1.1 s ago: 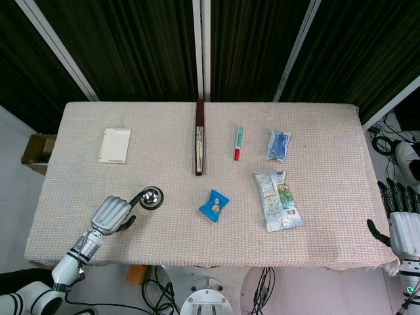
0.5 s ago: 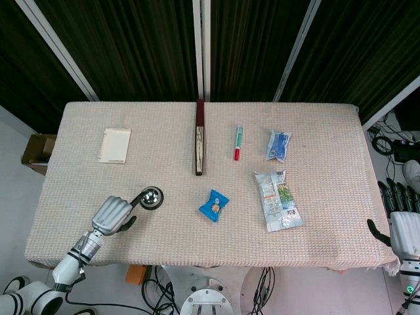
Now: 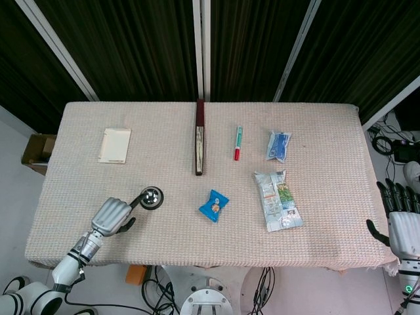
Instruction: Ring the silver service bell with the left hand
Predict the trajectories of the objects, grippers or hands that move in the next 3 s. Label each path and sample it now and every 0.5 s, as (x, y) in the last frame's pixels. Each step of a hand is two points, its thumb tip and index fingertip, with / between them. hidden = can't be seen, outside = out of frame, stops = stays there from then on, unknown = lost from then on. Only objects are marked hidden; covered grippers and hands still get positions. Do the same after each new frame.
left robot hand: (134, 219)/(146, 194) (135, 219)/(148, 195) (136, 219)/(148, 195) (136, 217)/(148, 193) (136, 218)/(148, 194) (119, 218)/(124, 188) (94, 217)/(89, 177)
right robot hand: (368, 220)/(378, 182) (368, 220)/(378, 182) (368, 220)/(378, 182) (368, 220)/(378, 182) (369, 220)/(380, 182) (372, 221)/(382, 183) (376, 224)/(387, 186)

